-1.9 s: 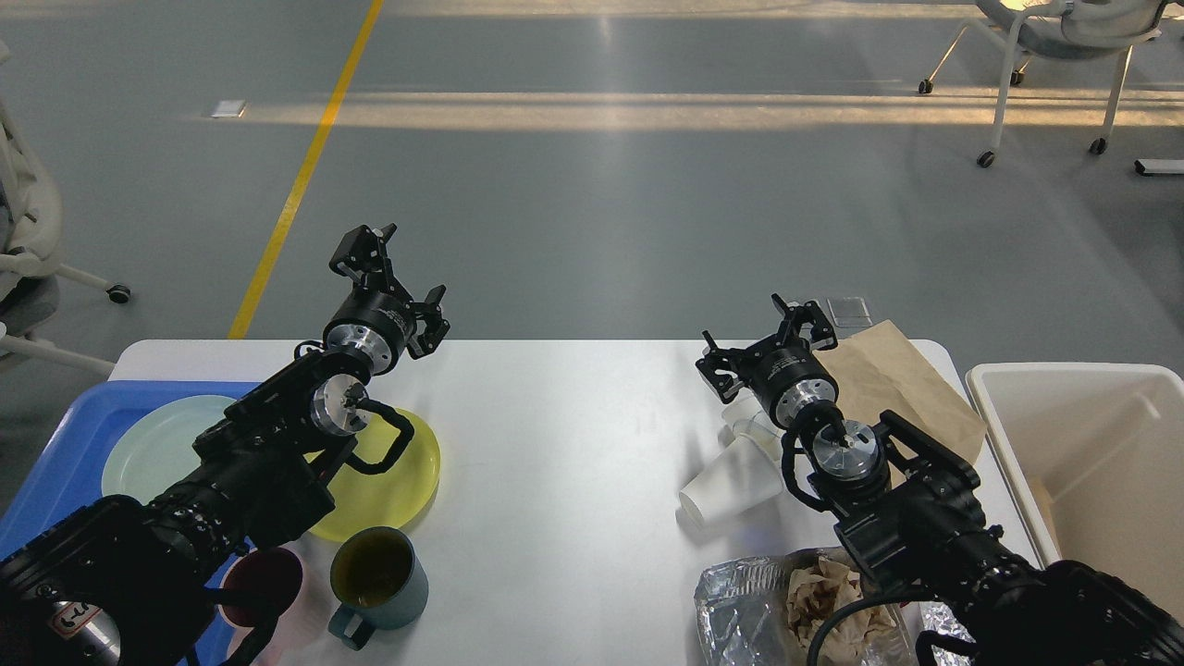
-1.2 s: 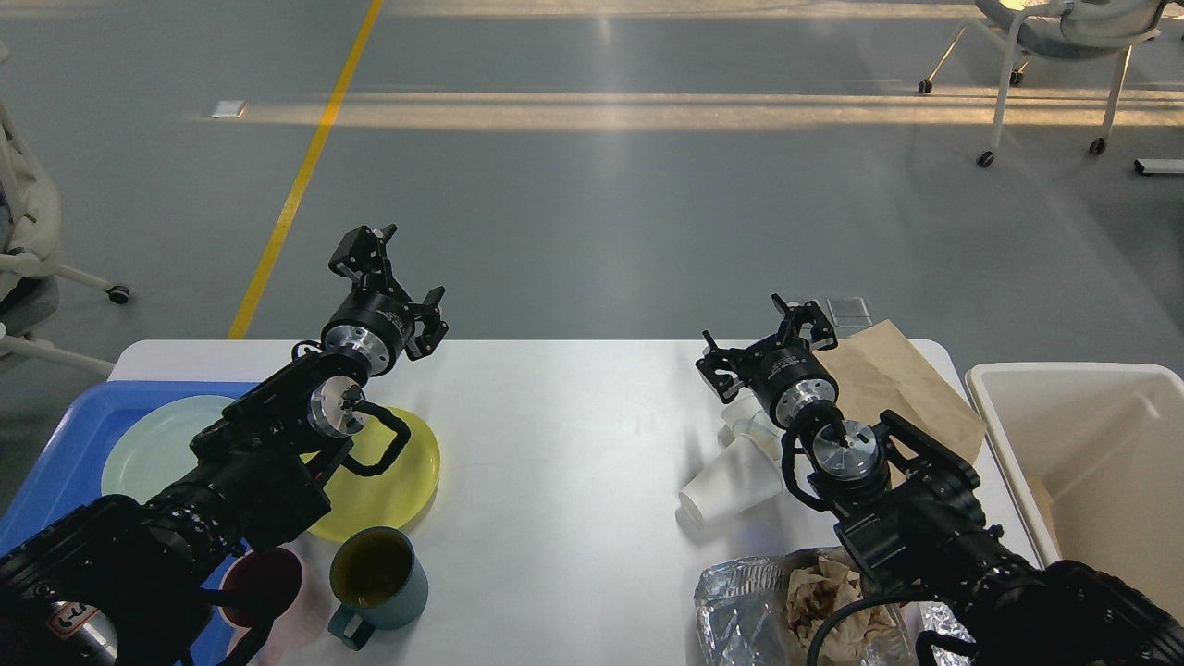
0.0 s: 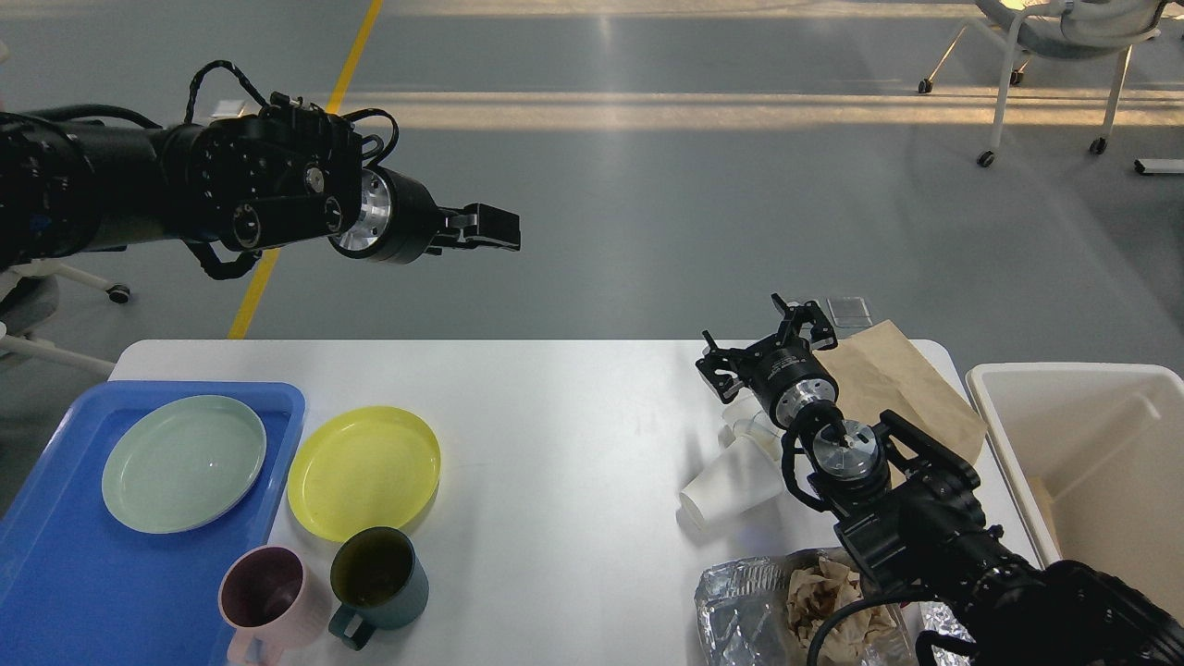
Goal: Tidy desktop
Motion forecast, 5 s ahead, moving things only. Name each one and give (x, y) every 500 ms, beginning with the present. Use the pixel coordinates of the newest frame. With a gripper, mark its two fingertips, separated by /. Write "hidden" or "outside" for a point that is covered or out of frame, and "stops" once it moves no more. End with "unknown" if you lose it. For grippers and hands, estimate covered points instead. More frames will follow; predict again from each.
dark teal mug: (377, 583) (377, 583) (377, 583) (377, 583) (377, 583) (377, 583) (378, 581) (379, 574) (382, 566) (401, 541) (382, 364)
robot's left gripper: (508, 234)/(436, 238) (477, 247)/(389, 242) (419, 306)/(317, 297) (360, 432)/(261, 421) (352, 497)/(266, 487) (354, 542)/(279, 521) (368, 547)/(336, 533) (351, 546)/(351, 546) (356, 532)/(356, 532) (377, 517)/(377, 517) (338, 327)/(338, 327)

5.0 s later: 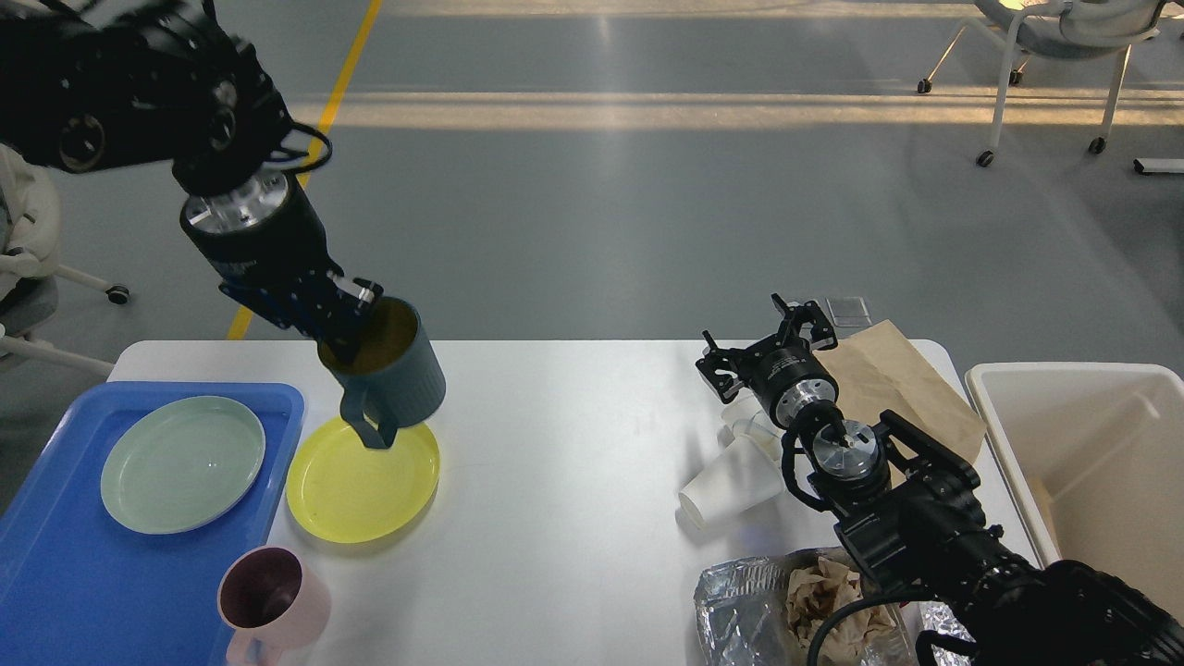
dark teal mug: (383, 368) (319, 160) (218, 255) (74, 476) (24, 573) (18, 601) (23, 609) (31, 601) stops
robot's left gripper: (340, 333)/(340, 333) (263, 81)/(263, 81) (165, 223)/(165, 223) (3, 487)/(3, 487) outside outside outside outside (54, 505)/outside (254, 300)/(170, 309) (349, 139)/(253, 135)

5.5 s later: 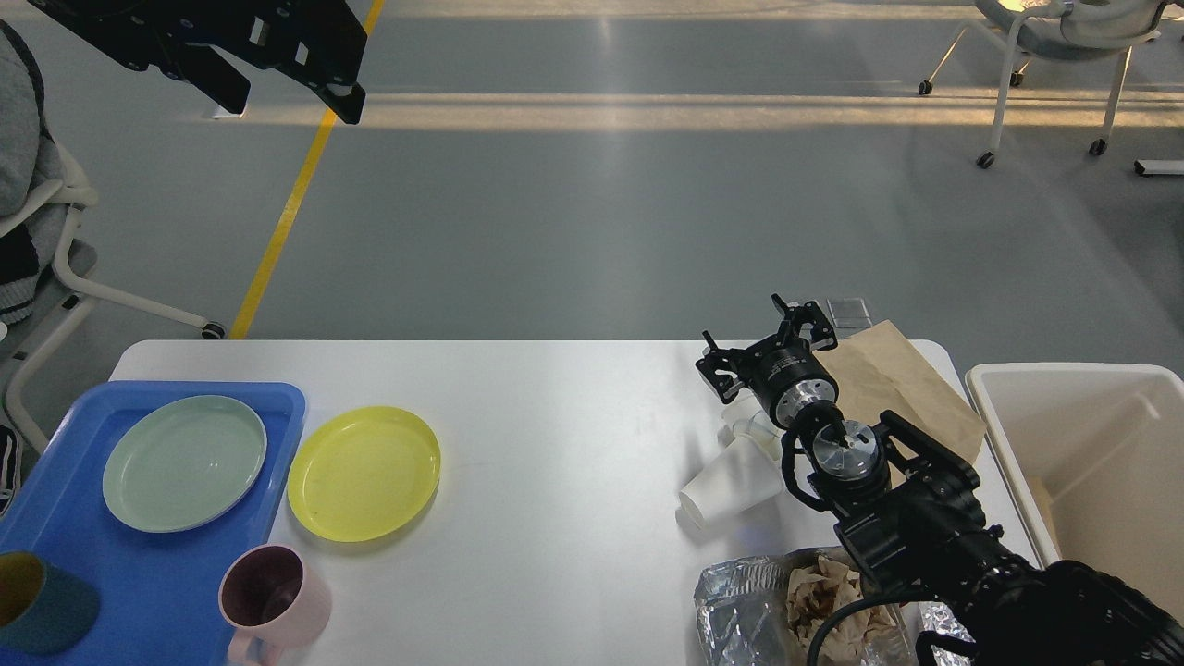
pink mug: (274, 603) (274, 603) (274, 603) (274, 603) (278, 606) (283, 609) (289, 601) (280, 567) (256, 428) (239, 327) (219, 233)
robot's left gripper: (353, 110)/(249, 100) (284, 397)/(200, 393) (239, 543)/(167, 536) (244, 578)/(180, 569) (249, 582)/(222, 578) (238, 592)/(238, 592) (240, 592)/(240, 592) (234, 544)/(234, 544) (213, 320)/(213, 320) (205, 108)/(205, 108) (149, 238)/(149, 238)

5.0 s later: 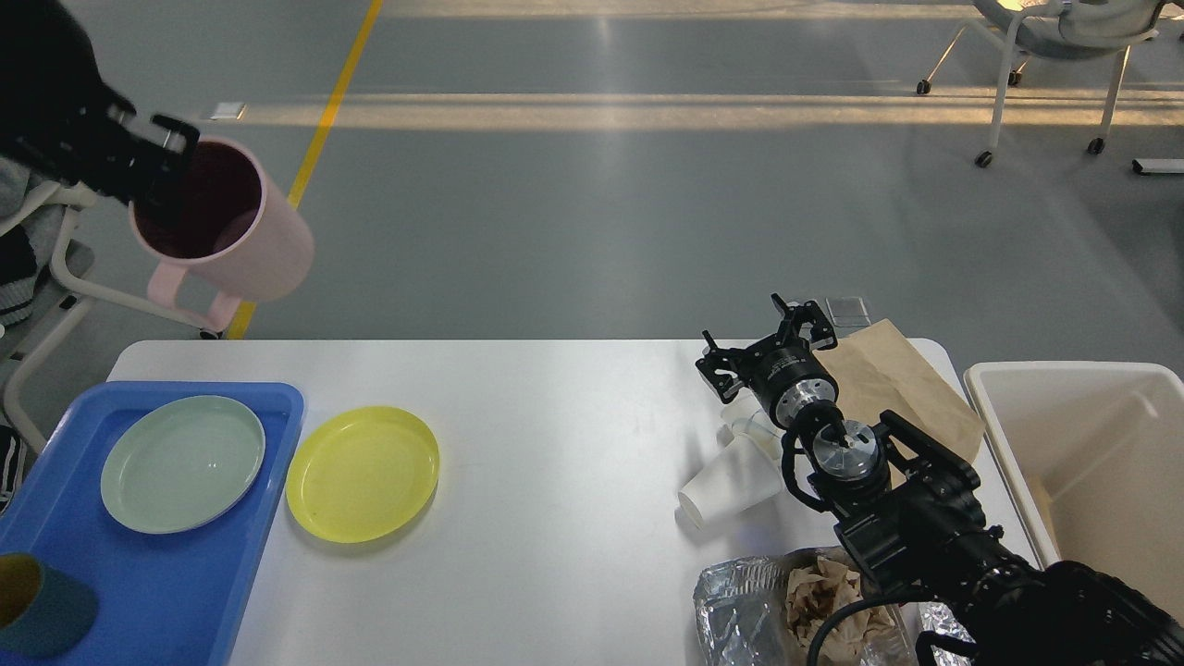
pink mug: (222, 228) (74, 537) (121, 590) (138, 609) stops
robot's left gripper: (153, 229)/(153, 229) (9, 545)/(9, 545) (55, 586)/(55, 586) (88, 608)/(81, 609) (115, 599)/(53, 602) (81, 547)/outside (129, 384)/(33, 384) (176, 139)/(44, 130) (224, 166)/(102, 167) (340, 394)/(258, 401) (423, 466)/(353, 474)

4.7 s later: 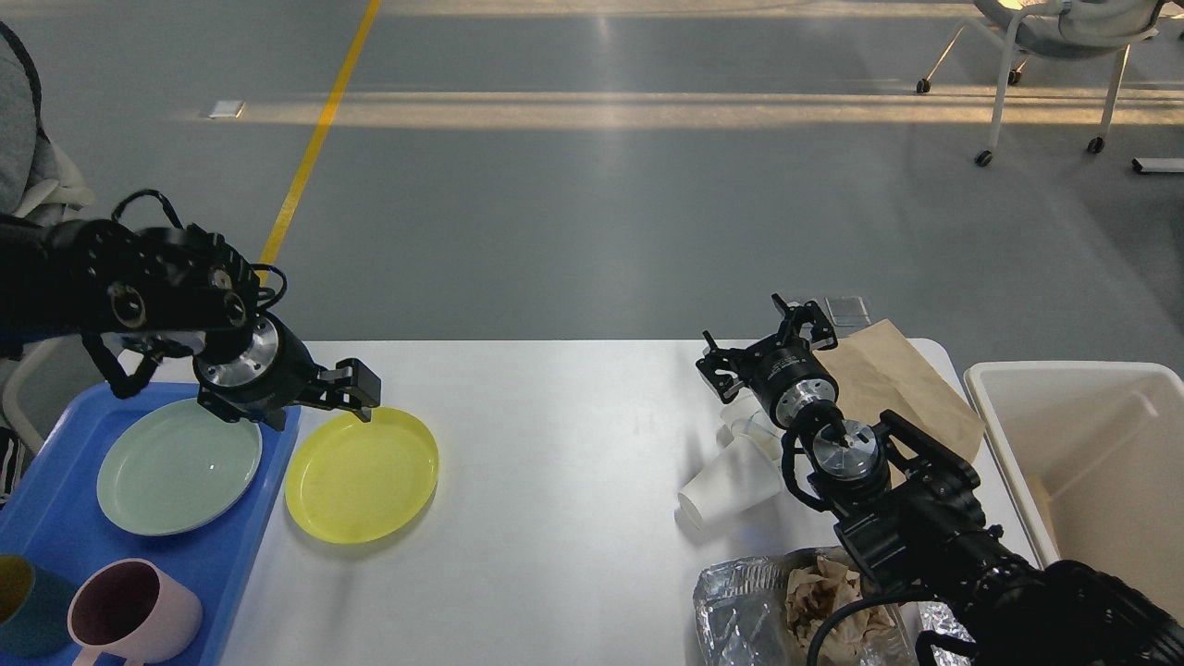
yellow plate: (364, 474) (364, 474) (364, 474) (364, 474) (364, 474) (361, 475) (341, 480) (354, 418) (313, 325) (200, 150) (70, 21)
robot's left gripper: (373, 424)/(297, 431) (432, 475)/(363, 482) (451, 481)/(389, 480) (455, 500)/(411, 490) (433, 509)/(405, 501) (407, 501)/(404, 500) (398, 479)/(398, 479) (415, 406)/(415, 406) (363, 334)/(363, 334) (275, 71)/(275, 71) outside

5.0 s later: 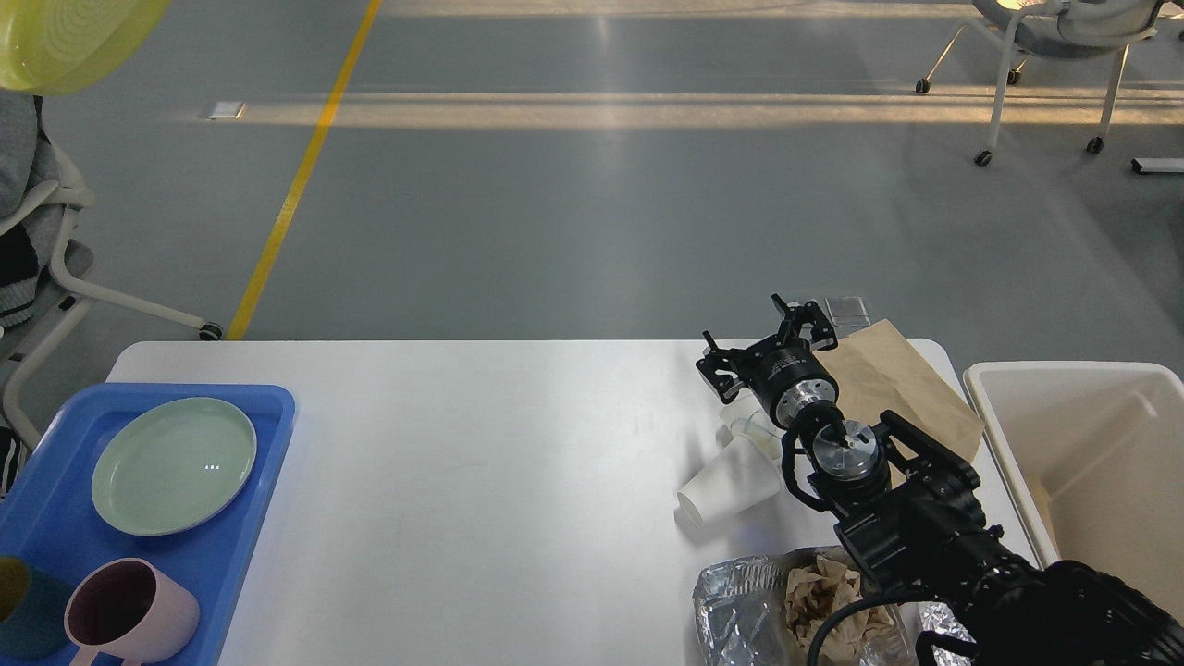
yellow plate: (70, 15) (61, 311) (63, 453) (99, 468) (131, 488) (153, 485) (166, 480) (174, 473) stops
robot's left gripper: outside (141, 319)/(141, 319) (142, 411)/(142, 411) (174, 428)/(173, 428) (194, 446)/(193, 446) (214, 441)/(213, 441) (229, 435)/(224, 437) (242, 424)/(207, 433) (263, 412)/(211, 425) (261, 334)/(203, 344) (226, 129)/(147, 142)

